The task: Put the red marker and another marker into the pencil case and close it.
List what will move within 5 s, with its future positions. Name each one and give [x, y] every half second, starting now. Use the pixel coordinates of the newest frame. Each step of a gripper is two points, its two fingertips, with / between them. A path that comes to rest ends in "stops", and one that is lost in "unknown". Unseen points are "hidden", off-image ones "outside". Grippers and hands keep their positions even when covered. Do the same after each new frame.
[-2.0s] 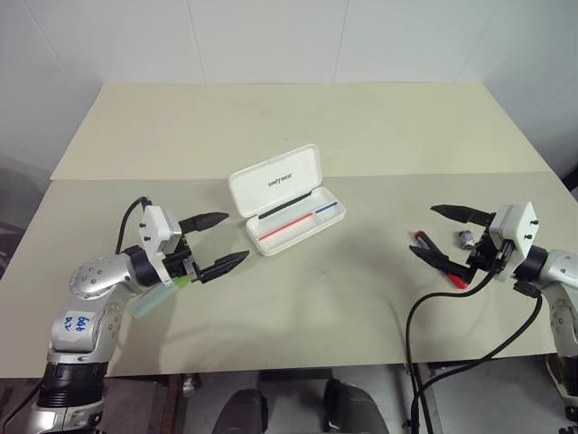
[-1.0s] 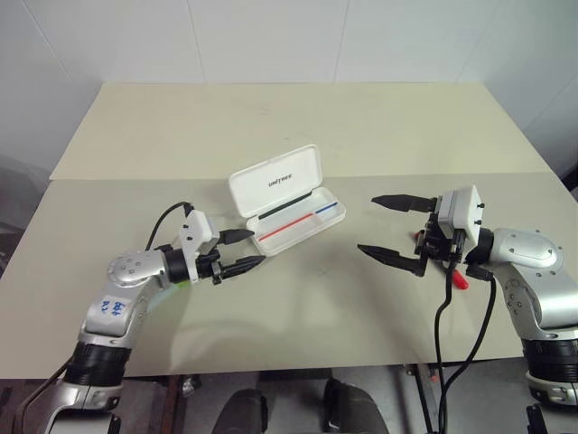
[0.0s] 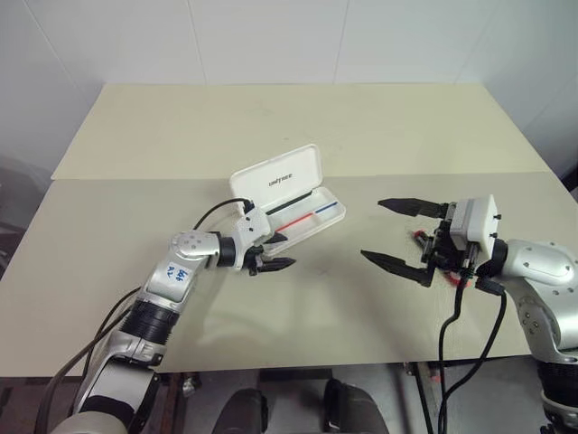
white pencil case: [287, 200] [292, 203] [308, 213] [327, 232] [336, 242] [338, 243] [338, 242] [333, 242] [321, 241] stops
red and black marker: [441, 259] [438, 259] [443, 261] [450, 265] [447, 263] [447, 263] [447, 262] [443, 260] [428, 254] [419, 252] [393, 249]
pale highlighter with green cap: hidden hidden hidden hidden hidden hidden hidden [164, 292] [152, 300] [146, 304] [147, 304]
small purple-grey eraser: hidden hidden hidden hidden hidden hidden hidden [467, 240] [451, 234] [445, 232] hidden
left gripper: [288, 239]/[296, 260] [284, 245]/[288, 256] [290, 256]/[293, 262] [303, 274]/[304, 281] [312, 284]/[313, 299] [315, 274]/[318, 302] [316, 264]/[320, 297] [291, 235]/[295, 274] [259, 231]/[265, 270] [249, 235]/[255, 274] [242, 240]/[248, 278]
right gripper: [377, 203]/[360, 251] [381, 193]/[366, 245] [384, 196]/[371, 248] [386, 202]/[374, 251] [386, 204]/[374, 253] [394, 197]/[378, 244] [406, 186]/[385, 230] [454, 244]/[425, 267] [448, 256]/[425, 271] [432, 257]/[421, 264] [404, 250]/[397, 259]

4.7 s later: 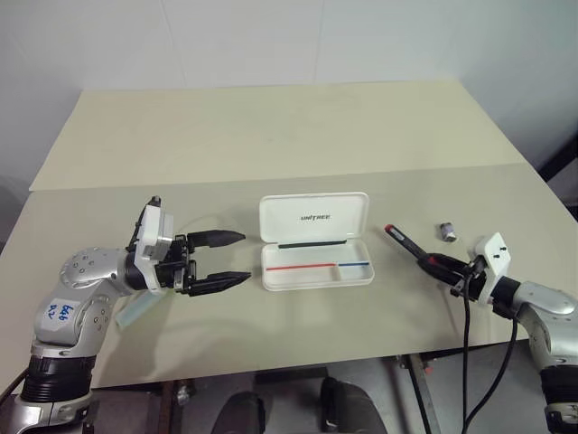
red and black marker: [415, 250] [377, 248] [339, 246] [320, 247] [317, 253] [316, 250] [316, 250] [320, 251] stops
pale highlighter with green cap: [145, 305] [148, 303] [151, 301] [148, 304] [148, 304] [150, 300] [149, 302] [153, 298] [165, 291] [211, 289] [220, 292]
left gripper: [246, 236]/[251, 274] [240, 243]/[246, 280] [234, 251]/[241, 286] [234, 250]/[242, 286] [217, 253]/[230, 287] [172, 267]/[191, 295] [133, 292]/[155, 313] [145, 291]/[161, 305] [165, 286]/[175, 295] [228, 251]/[232, 263] [254, 251]/[256, 263]
right gripper: [426, 254]/[417, 261] [390, 247]/[384, 258] [353, 241]/[351, 254] [334, 230]/[334, 258] [338, 216]/[338, 262] [350, 203]/[348, 251] [347, 219]/[350, 270] [348, 226]/[354, 279] [349, 231]/[357, 285] [352, 227]/[356, 280] [363, 229]/[362, 281]

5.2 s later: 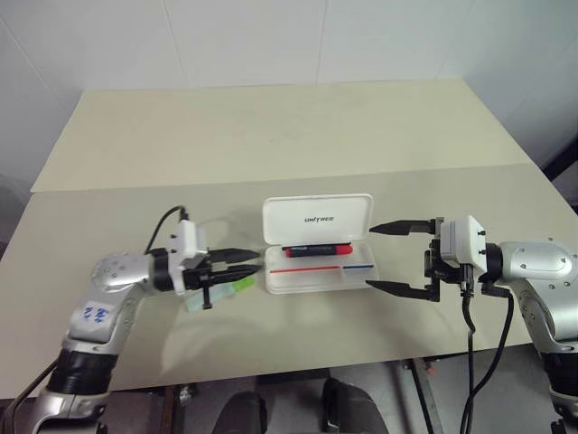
pale highlighter with green cap: [220, 293] [221, 293] [221, 292] [223, 283] [240, 249] [303, 259] [312, 268] [309, 276] stops
left gripper: [260, 255]/[262, 267] [209, 253]/[220, 281] [204, 285]/[215, 312] [209, 284]/[216, 297] [225, 249]/[231, 265] [284, 255]/[289, 274] [296, 262]/[302, 279] [293, 258]/[299, 297] [295, 250]/[302, 295] [286, 231]/[291, 279] [283, 214]/[287, 265]
right gripper: [368, 230]/[365, 282] [363, 227]/[361, 279] [362, 224]/[362, 277] [362, 224]/[362, 277] [362, 224]/[362, 277] [368, 227]/[367, 278] [381, 224]/[376, 276] [382, 220]/[374, 272] [410, 207]/[385, 239] [450, 219]/[419, 229] [449, 225]/[432, 229]

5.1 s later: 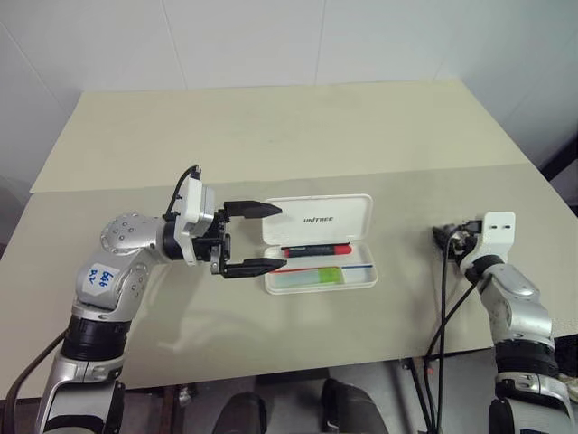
white pencil case: [319, 243] [316, 243] [316, 243] [316, 243] [314, 243] [316, 243] [315, 243] [318, 243] [322, 250] [327, 260] [331, 265]
small purple-grey eraser: [452, 235] [444, 227] [392, 254] [359, 271] [357, 272] [358, 272] [356, 271] [359, 272] [362, 273] hidden hidden
left gripper: [283, 211]/[287, 262] [281, 209]/[286, 260] [274, 221]/[280, 271] [267, 231]/[274, 280] [264, 231]/[273, 279] [265, 224]/[275, 275] [227, 231]/[234, 248] [229, 195]/[231, 199] [270, 208]/[270, 212] [299, 242]/[299, 245] [319, 261]/[320, 264]
right gripper: [447, 226]/[433, 229] [441, 218]/[432, 222] [381, 248]/[379, 257] [345, 266]/[345, 280] [343, 259]/[346, 280] [340, 241]/[343, 285] [396, 203]/[391, 248] [390, 201]/[386, 246] [380, 200]/[375, 245] [389, 211]/[383, 256] [394, 223]/[390, 268]

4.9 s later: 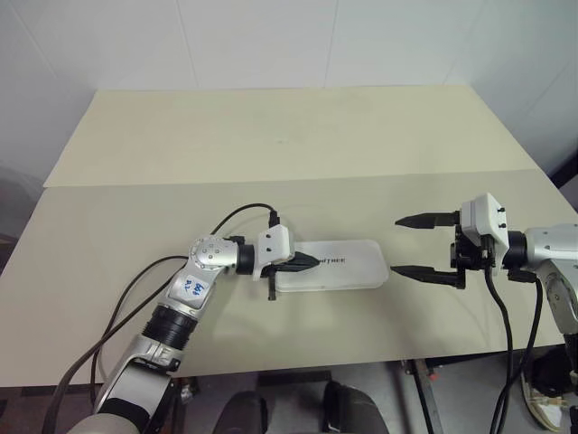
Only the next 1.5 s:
left gripper: [319, 260]/[320, 263] [321, 263]/[323, 266] [262, 244]/[270, 267] [229, 233]/[246, 275]

